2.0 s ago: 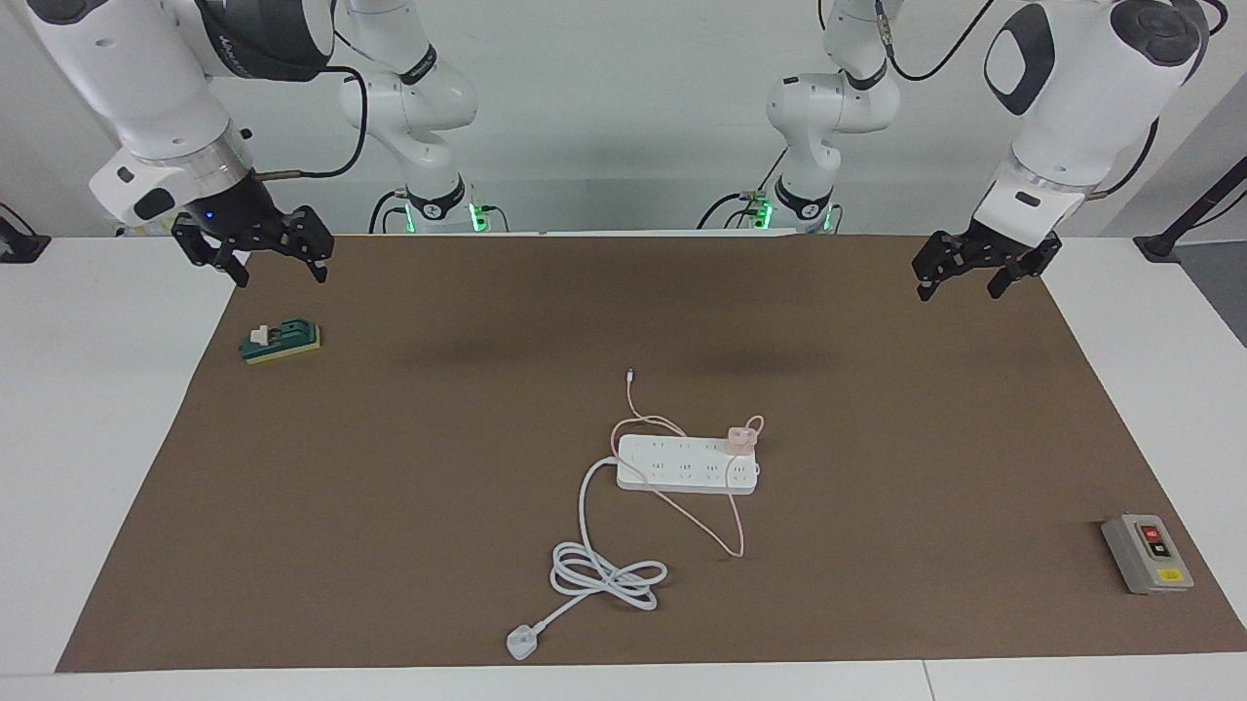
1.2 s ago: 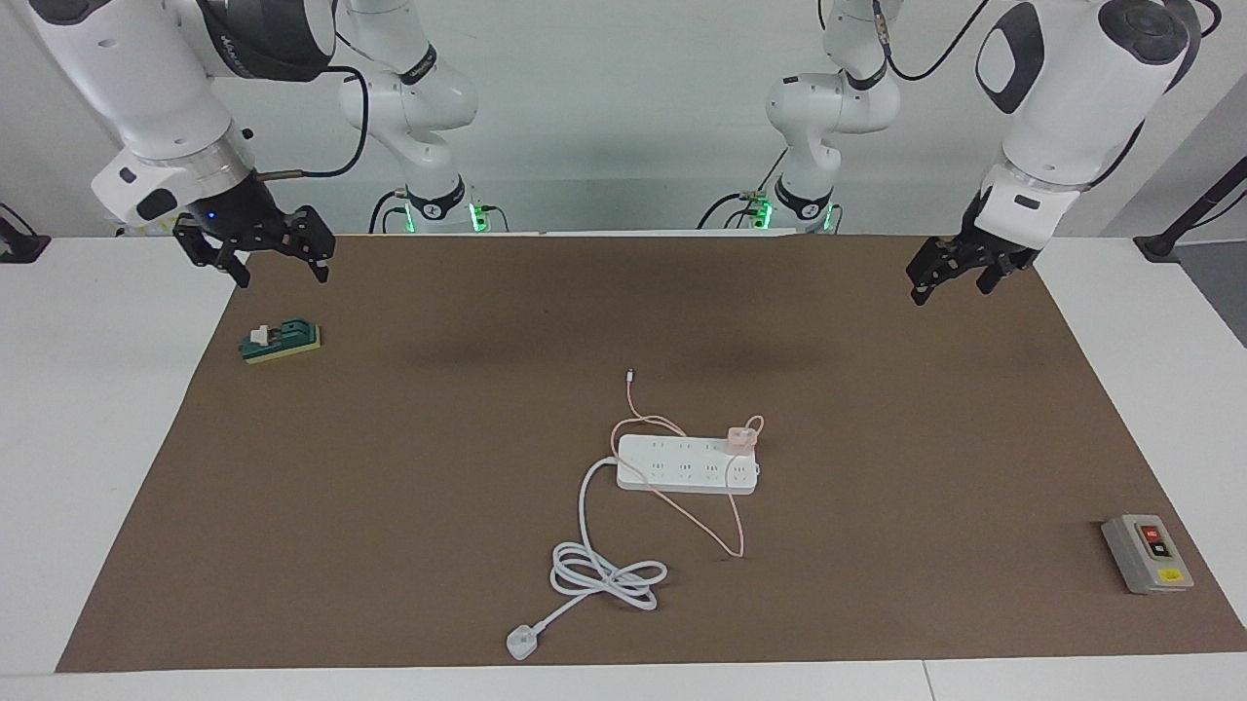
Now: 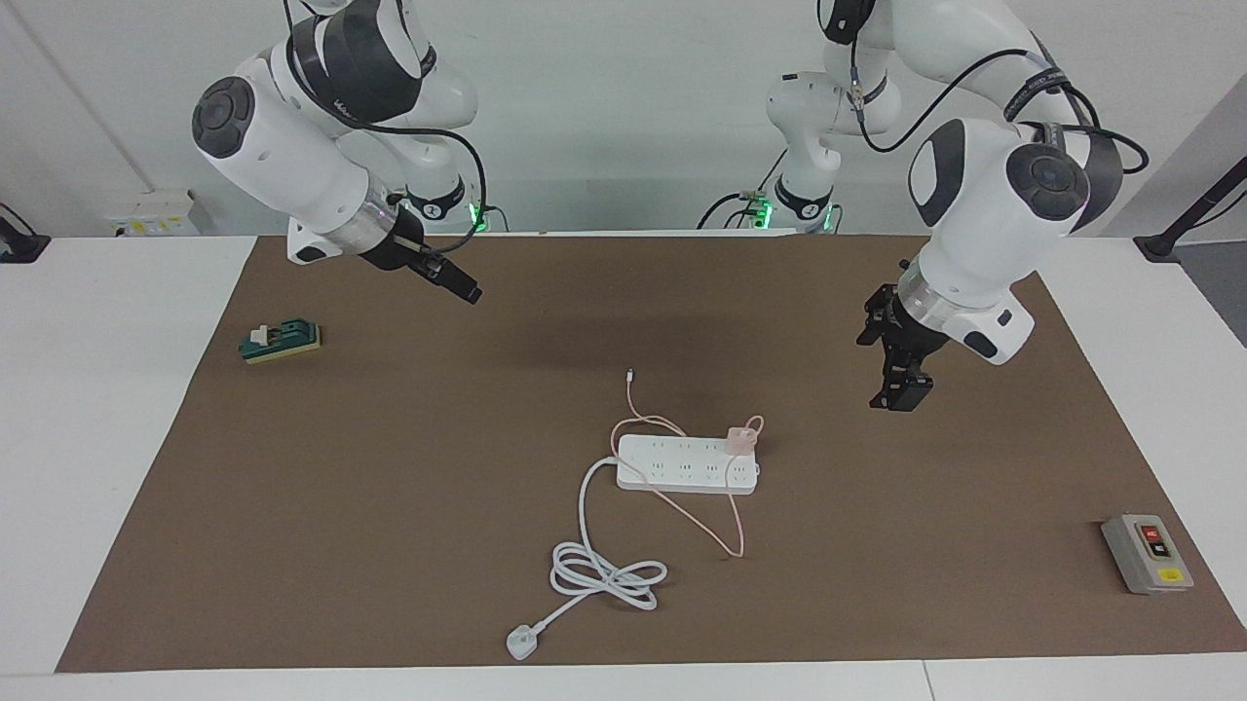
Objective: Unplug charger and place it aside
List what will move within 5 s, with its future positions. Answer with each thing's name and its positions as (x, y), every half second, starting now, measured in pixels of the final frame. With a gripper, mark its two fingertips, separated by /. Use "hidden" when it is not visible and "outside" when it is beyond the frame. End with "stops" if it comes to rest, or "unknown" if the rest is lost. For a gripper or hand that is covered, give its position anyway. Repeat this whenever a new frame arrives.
robot's left gripper: (880, 403)/(867, 345) (802, 443)/(787, 387) (754, 461)/(742, 407) (757, 469)/(746, 416) (748, 467)/(738, 416) (742, 460)/(734, 410) (742, 463)/(734, 413) (742, 463)/(734, 417) (737, 451)/(734, 433) stops
robot's right gripper: (434, 271)/(475, 296) (486, 290)/(517, 326) (528, 324)/(543, 365) (551, 351)/(558, 397) (569, 365)/(573, 412) (601, 364)/(611, 406) (613, 383)/(613, 431) (619, 394)/(620, 442) (630, 398)/(630, 447) (639, 413)/(639, 462) (634, 416)/(641, 464)

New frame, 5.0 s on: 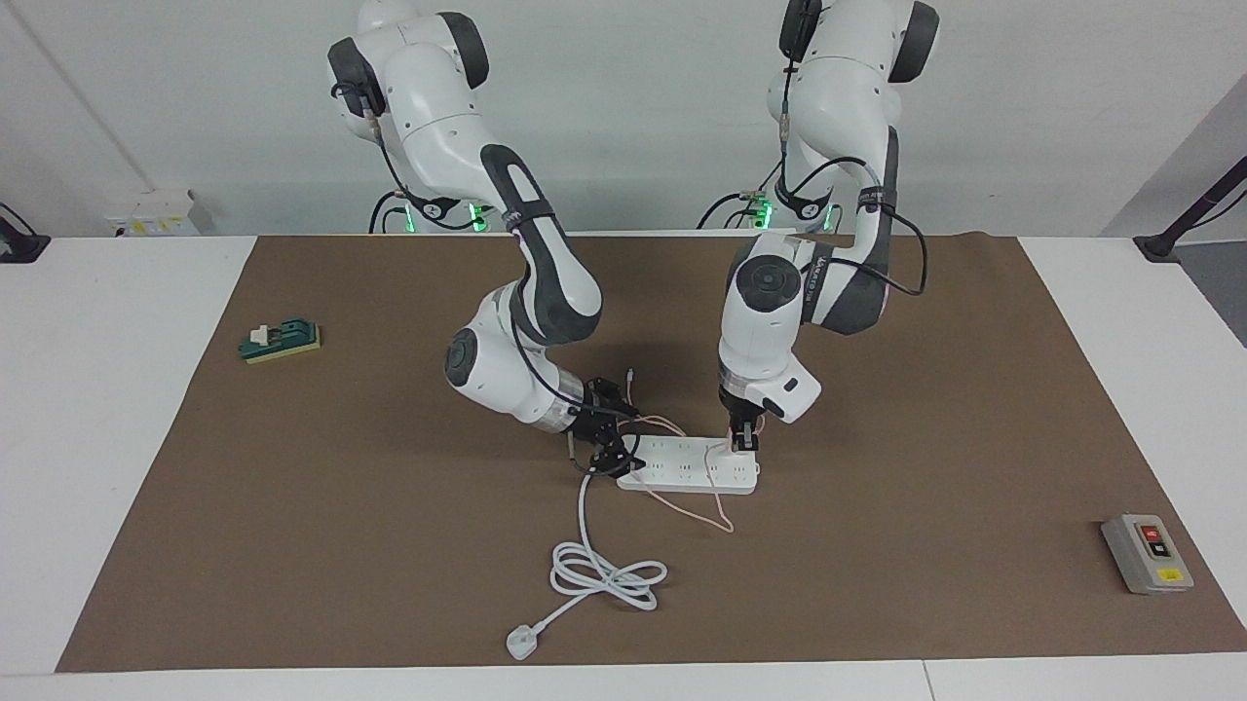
pink charger with cable: (742, 440) (760, 423) (760, 423) (762, 421) (797, 401) (847, 375) (899, 354) (947, 353) (973, 369) (964, 378) (942, 380)
robot's left gripper: (739, 450)/(737, 432) (756, 433)/(753, 415) (756, 434)/(753, 415) (756, 432)/(754, 414) (792, 410)/(794, 391) (842, 376)/(851, 358) (885, 354)/(900, 340) (942, 339)/(962, 331) (969, 362)/(988, 363) (958, 368)/(973, 373) (938, 370)/(951, 376)
robot's right gripper: (634, 416)/(641, 464) (632, 418)/(642, 465) (635, 420)/(645, 467) (635, 417)/(646, 465) (596, 380)/(616, 425) (535, 325)/(564, 364) (410, 335)/(445, 367) (373, 318)/(417, 346) (285, 329)/(346, 339) (272, 295)/(341, 298) (269, 265)/(339, 265)

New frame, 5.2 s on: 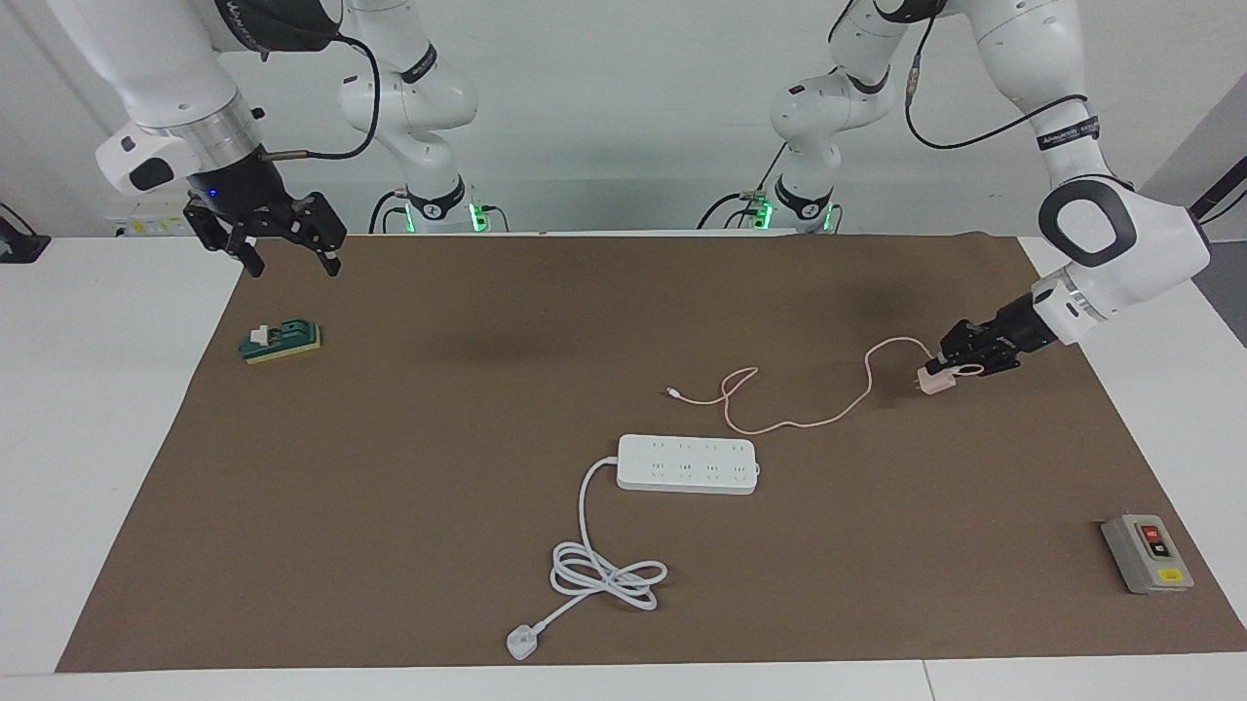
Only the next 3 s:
pink charger with cable: (935, 380) (912, 374) (910, 374) (917, 378) stops
robot's left gripper: (931, 371)/(943, 378) (909, 367)/(918, 375) (906, 360)/(922, 373) (909, 352)/(934, 374) (943, 345)/(973, 365) (973, 330)/(1010, 341) (969, 304)/(1019, 297)
robot's right gripper: (262, 271)/(333, 270) (258, 301)/(331, 298) (222, 296)/(293, 295) stops

